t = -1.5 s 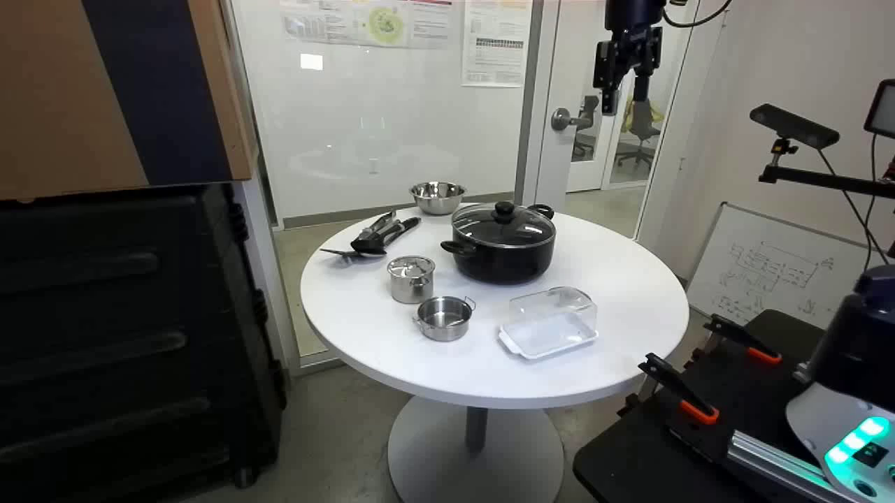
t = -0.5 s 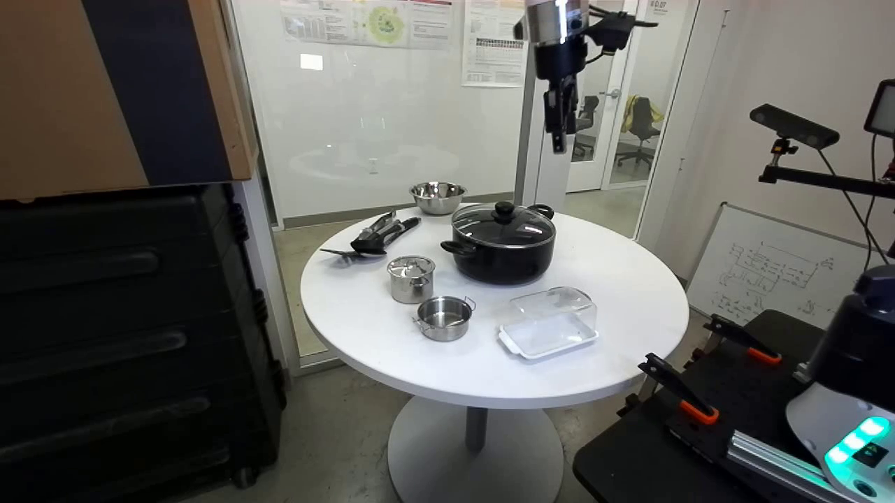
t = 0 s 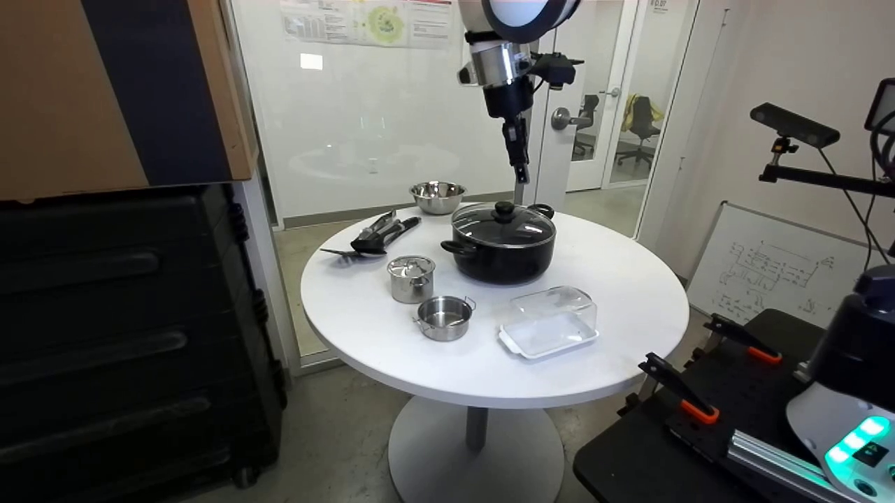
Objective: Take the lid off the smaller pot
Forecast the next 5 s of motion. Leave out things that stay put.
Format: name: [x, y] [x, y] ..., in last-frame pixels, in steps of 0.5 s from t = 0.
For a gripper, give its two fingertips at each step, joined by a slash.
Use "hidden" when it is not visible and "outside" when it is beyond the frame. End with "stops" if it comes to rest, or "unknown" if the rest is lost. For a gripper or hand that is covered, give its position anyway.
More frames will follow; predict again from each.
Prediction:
gripper: [524, 165]/[524, 183] [523, 164]/[522, 183] [470, 189]/[472, 211] [436, 224]/[440, 246] [421, 219]/[425, 237] [416, 232]/[421, 248] [412, 240]/[416, 255] [420, 242]/[421, 257] [419, 248]/[418, 265] [420, 247]/[416, 265] [418, 255]/[415, 268]

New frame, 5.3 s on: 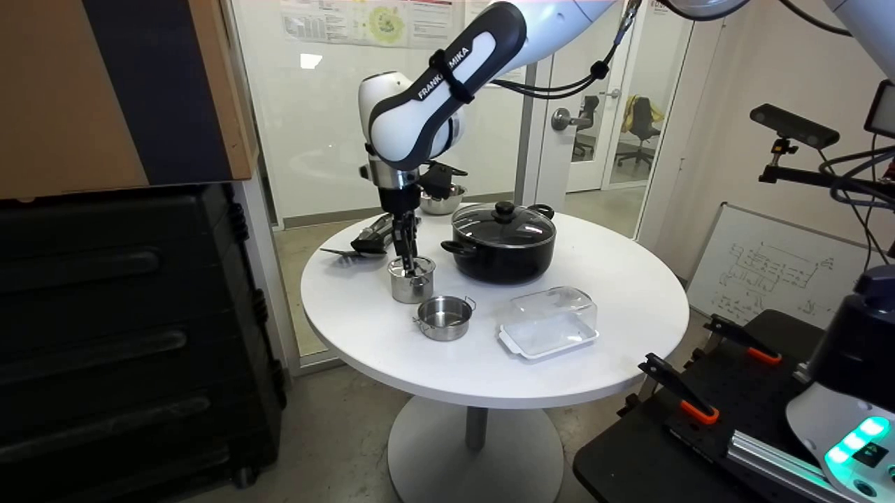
small steel lid: [411, 267] [412, 265] [410, 251] [404, 219] [432, 194] [496, 189] [570, 212] [644, 235] [664, 256] [639, 274] [629, 287]
gripper: [414, 256]/[411, 269] [409, 262]/[408, 266] [411, 261]/[411, 262] [396, 230]/[396, 230] [425, 185]/[425, 185] [495, 181]/[494, 181] [589, 207]/[589, 207] [665, 234]/[664, 234] [662, 249]/[662, 250] [626, 270]/[626, 270] [632, 286]/[632, 286]

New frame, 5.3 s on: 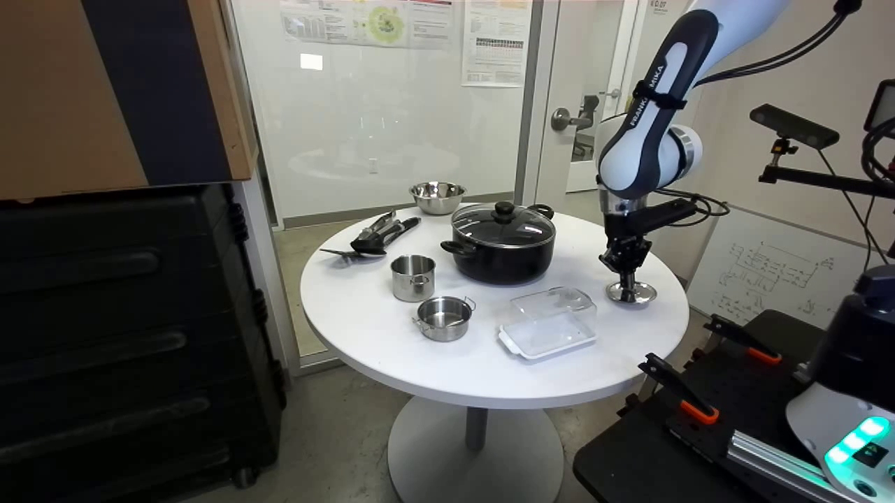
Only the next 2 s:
gripper: [629, 288]/[628, 288] [618, 286]/[611, 289] [617, 275]/[597, 284] [581, 221]/[554, 234] [573, 205]/[545, 218]

